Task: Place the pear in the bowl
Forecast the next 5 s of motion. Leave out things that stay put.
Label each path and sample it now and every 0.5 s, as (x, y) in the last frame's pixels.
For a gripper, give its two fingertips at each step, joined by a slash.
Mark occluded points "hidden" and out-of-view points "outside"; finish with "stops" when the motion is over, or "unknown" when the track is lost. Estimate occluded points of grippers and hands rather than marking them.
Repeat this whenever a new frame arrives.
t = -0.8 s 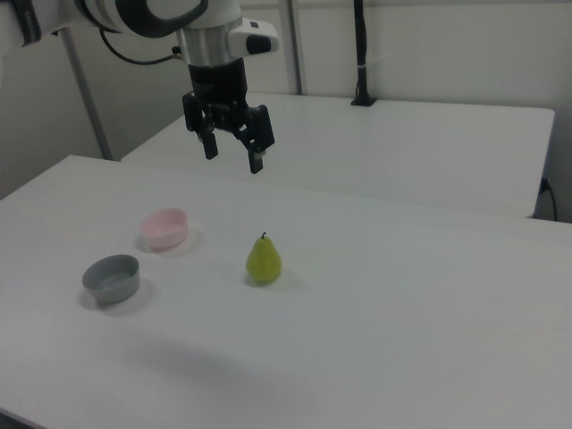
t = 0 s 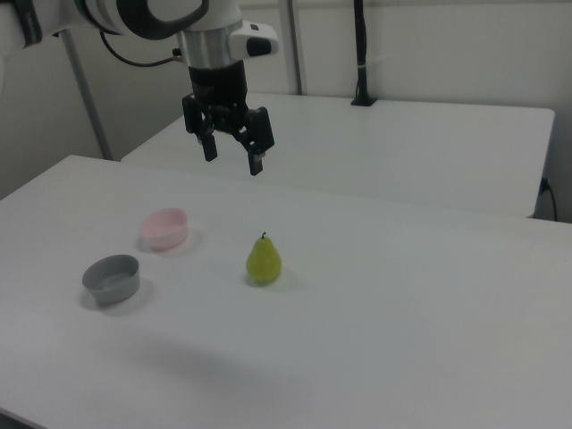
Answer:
green pear: (264, 260) (264, 260) (264, 260) (264, 260) (264, 260) (264, 260) (263, 259) (262, 254) (261, 249) (234, 228) (200, 201)
gripper: (256, 172)/(215, 160) (256, 172)/(215, 160) (247, 175)/(206, 163) (240, 183)/(199, 172) (244, 197)/(205, 190) (279, 232)/(242, 228) (286, 256)/(250, 253) (275, 264)/(240, 262) (275, 262)/(248, 261) (281, 202)/(253, 202) (242, 183)/(215, 184)

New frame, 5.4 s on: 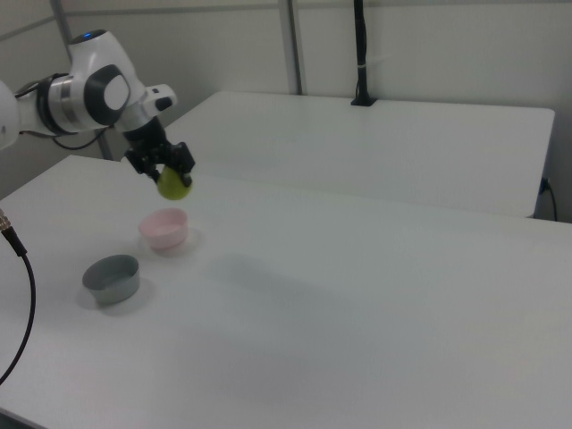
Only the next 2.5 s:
green pear: (173, 181) (162, 199) (153, 217) (162, 222) stops
gripper: (188, 185)/(163, 186) (168, 204)/(144, 205) (168, 220)/(145, 222) (172, 213)/(142, 215) (180, 176)/(149, 176) (209, 164)/(178, 160)

